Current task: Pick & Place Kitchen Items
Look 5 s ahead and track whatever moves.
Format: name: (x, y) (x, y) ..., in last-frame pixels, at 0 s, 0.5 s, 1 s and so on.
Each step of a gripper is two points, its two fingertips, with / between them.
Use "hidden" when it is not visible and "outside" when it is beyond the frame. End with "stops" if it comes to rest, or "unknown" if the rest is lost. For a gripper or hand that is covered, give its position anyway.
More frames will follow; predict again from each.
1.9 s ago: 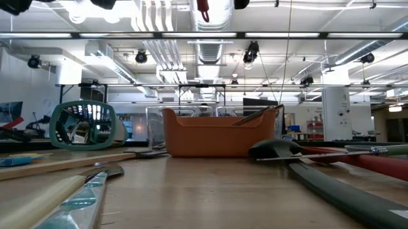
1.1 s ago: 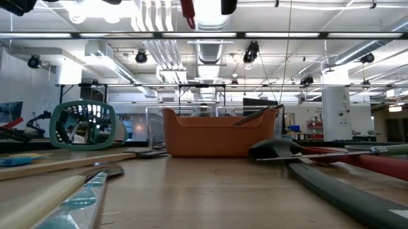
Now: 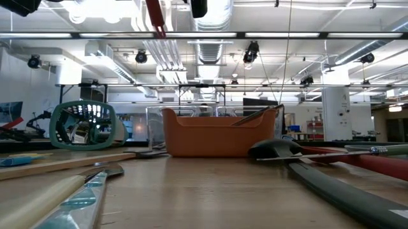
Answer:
red spoon with metal shaft: (152, 3) (165, 4) (172, 17) (183, 41) (189, 61) (195, 80) (196, 102) (187, 119) (180, 125) stops
robot's left gripper: outside outside (177, 8)/(178, 7) (187, 52)/(189, 51) (193, 80)/(195, 79) (184, 100)/(187, 99) (184, 116)/(186, 114) (183, 122)/(185, 121) (181, 120)/(189, 115) (183, 82)/(189, 75) (175, 26)/(177, 15)
robot's right gripper: outside outside/(166, 0) (222, 49)/(233, 56) (253, 51)/(264, 54) (259, 47)/(269, 50) stops

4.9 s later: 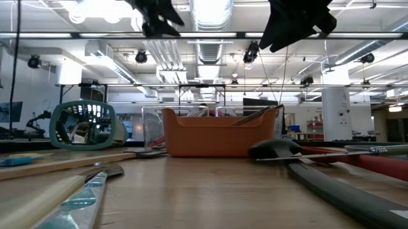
green-handled knife: (347, 153) (347, 153) (347, 153) (347, 153) (347, 153) (347, 153) (347, 150) (334, 127) (291, 87) (255, 59) (248, 79)
robot's left gripper: (178, 35)/(181, 25) (162, 14)/(158, 2) (145, 11)/outside (142, 12)/outside stops
robot's right gripper: (261, 48)/(270, 51) (258, 47)/(266, 50) (300, 49)/(297, 61) (355, 57)/(345, 70) (387, 119)/(373, 122) (395, 143)/(381, 143) (400, 173)/(388, 168) (394, 141)/(391, 140) (295, 70)/(295, 71) (254, 66)/(256, 68) (248, 81)/(249, 82)

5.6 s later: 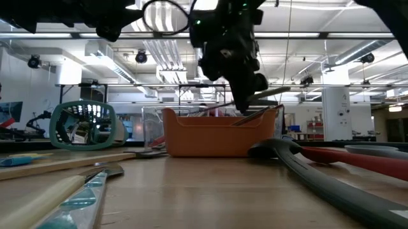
green-handled knife: (240, 102) (241, 117) (239, 120) stops
yellow spatula with clear handle: (25, 156) (25, 156) (25, 156) (25, 156) (25, 156) (25, 156) (25, 156) (25, 156) (24, 156) (19, 155) (12, 155)
robot's left gripper: (143, 14)/(135, 2) (143, 16)/(135, 4) (142, 17)/(135, 5) (141, 24)/(133, 13) (135, 38)/(126, 27) (99, 94)/(89, 86) (64, 119)/(46, 115) (41, 146)/(17, 146) (29, 160)/(2, 162) (7, 174)/outside (3, 178)/outside
robot's right gripper: (241, 109)/(242, 110) (236, 123)/(237, 123) (233, 115)/(237, 118) (236, 68)/(239, 70) (257, 20)/(258, 21) (285, 19)/(286, 19) (289, 36)/(290, 36) (285, 33)/(286, 33) stops

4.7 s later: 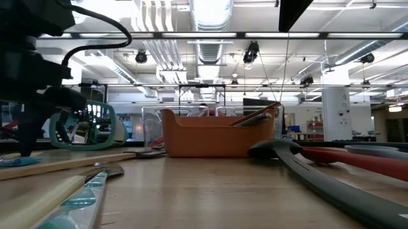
yellow spatula with clear handle: (16, 155) (10, 154) (16, 156) (18, 139) (93, 76) (164, 56) (180, 64) (185, 60) (189, 55) (196, 56) (231, 68)
blue utensil with clear handle: (17, 162) (20, 162) (32, 161) (40, 160) stops
robot's left gripper: (3, 176)/outside (7, 176)/outside (8, 177)/outside (2, 154)/outside (87, 88)/(84, 88) (171, 64)/(170, 66) (172, 71)/(172, 72) (177, 72)/(177, 73) (182, 62)/(181, 63) (181, 62)/(181, 63) (173, 55)/(172, 64)
robot's right gripper: (283, 32)/(284, 33) (283, 32)/(284, 33) (282, 32)/(283, 33) (282, 32)/(283, 33) (282, 33)/(283, 33) (278, 28)/(279, 28) (223, 7)/(224, 8) (210, 27)/(212, 26) (211, 40)/(213, 38) (212, 40)/(212, 40) (253, 53)/(253, 53)

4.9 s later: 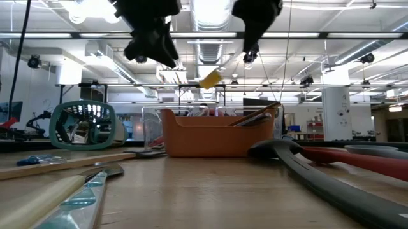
yellow spatula with clear handle: (226, 65) (249, 80) (240, 100) (239, 112) hidden hidden hidden hidden hidden hidden hidden
robot's left gripper: (176, 57)/(173, 65) (170, 62)/(170, 69) (160, 54)/(163, 58) (163, 49)/(169, 50) (163, 55)/(168, 56) (165, 52)/(170, 53) (168, 48)/(172, 49) (167, 49)/(172, 50) (166, 51)/(170, 53) (165, 53)/(169, 55) (165, 54)/(168, 56)
robot's right gripper: (246, 51)/(246, 51) (260, 70)/(260, 70) (249, 93)/(249, 93) (250, 110)/(250, 110) (246, 118)/(246, 118) (255, 127)/(255, 127) (257, 136)/(257, 136) (254, 139)/(254, 139) (249, 136)/(252, 136) (230, 112)/(236, 114) (226, 81)/(229, 83)

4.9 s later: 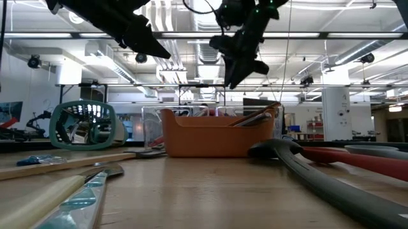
gray plastic utensil: (384, 151) (384, 151) (384, 151) (384, 151) (384, 151) (385, 152) (385, 151) (382, 121) (358, 59) (313, 17) (297, 11)
robot's left gripper: (165, 54)/(168, 56) (163, 57)/(167, 59) (163, 57)/(166, 59) (172, 37)/(175, 40) (173, 36)/(176, 40) (172, 37)/(176, 41) (171, 42)/(174, 46) (170, 43)/(174, 47) (170, 48)/(174, 49) (179, 40)/(181, 37) (199, 35)/(196, 28)
robot's right gripper: (226, 87)/(230, 88) (246, 70)/(248, 71) (277, 32)/(280, 34) (335, 48)/(342, 51) (369, 120)/(393, 124) (373, 157)/(402, 162) (395, 172)/outside outside (344, 54)/(347, 55) outside outside

